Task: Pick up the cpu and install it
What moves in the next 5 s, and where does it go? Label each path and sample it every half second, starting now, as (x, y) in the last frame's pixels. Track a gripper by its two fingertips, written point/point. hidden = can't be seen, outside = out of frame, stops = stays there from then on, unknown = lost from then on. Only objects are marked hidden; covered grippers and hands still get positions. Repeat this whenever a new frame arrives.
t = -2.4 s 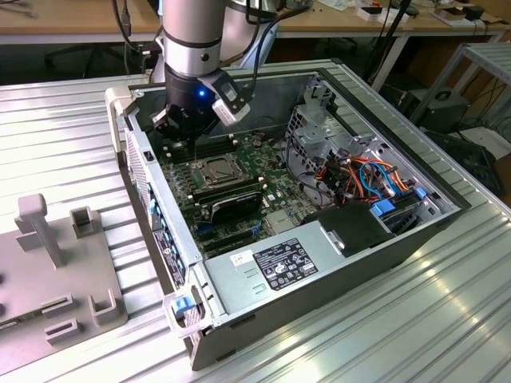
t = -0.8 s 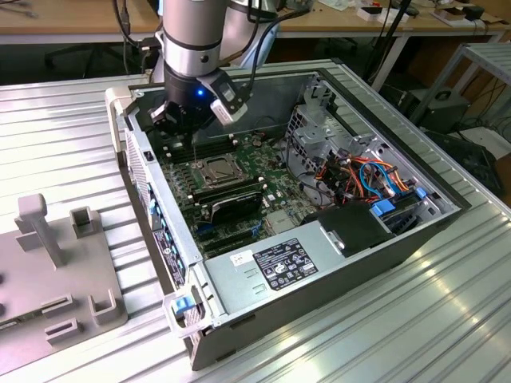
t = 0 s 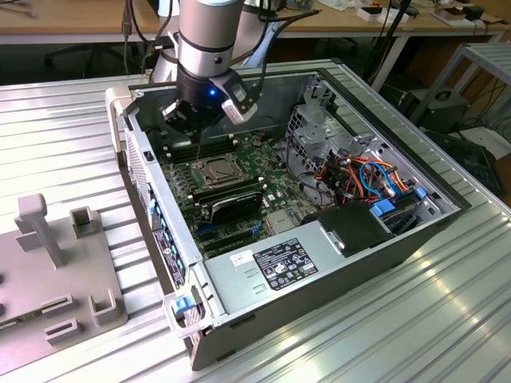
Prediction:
metal CPU socket lever: (200, 147) (206, 149) (208, 150) stops
gripper: (195, 139)/(194, 139) (203, 138)/(202, 138) (204, 138)/(203, 138) (204, 138)/(203, 138) (204, 138)/(203, 138) (207, 138)/(207, 139) (208, 142)/(208, 142) (208, 142)/(208, 142) (209, 143)/(208, 143) stops

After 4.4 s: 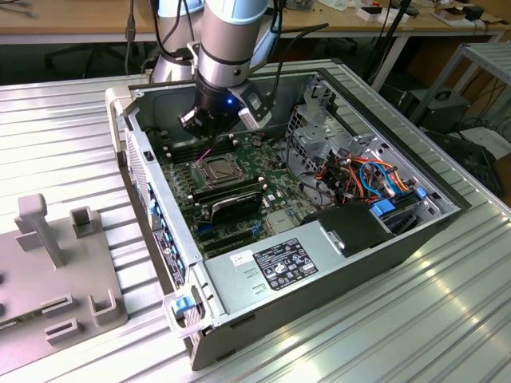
gripper: (209, 144)/(209, 144) (211, 145)/(210, 145) (212, 146)/(212, 146) (213, 147)/(213, 147) (214, 148)/(214, 149) (215, 150)/(215, 150) stops

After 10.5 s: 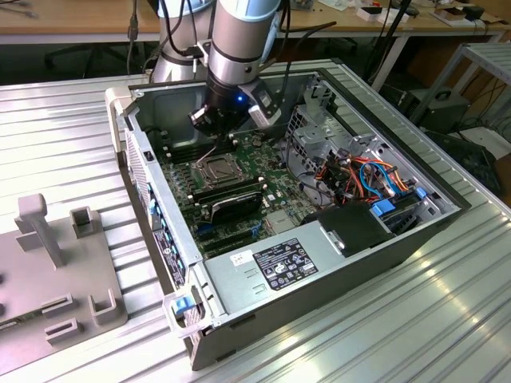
gripper: (219, 142)/(218, 142) (214, 143)/(214, 143) (211, 143)/(211, 143) (208, 144)/(208, 144) (207, 142)/(207, 142) (207, 143)/(207, 143) (208, 143)/(208, 143) (208, 143)/(208, 143) (208, 144)/(208, 144) (210, 146)/(210, 146) (211, 147)/(211, 147)

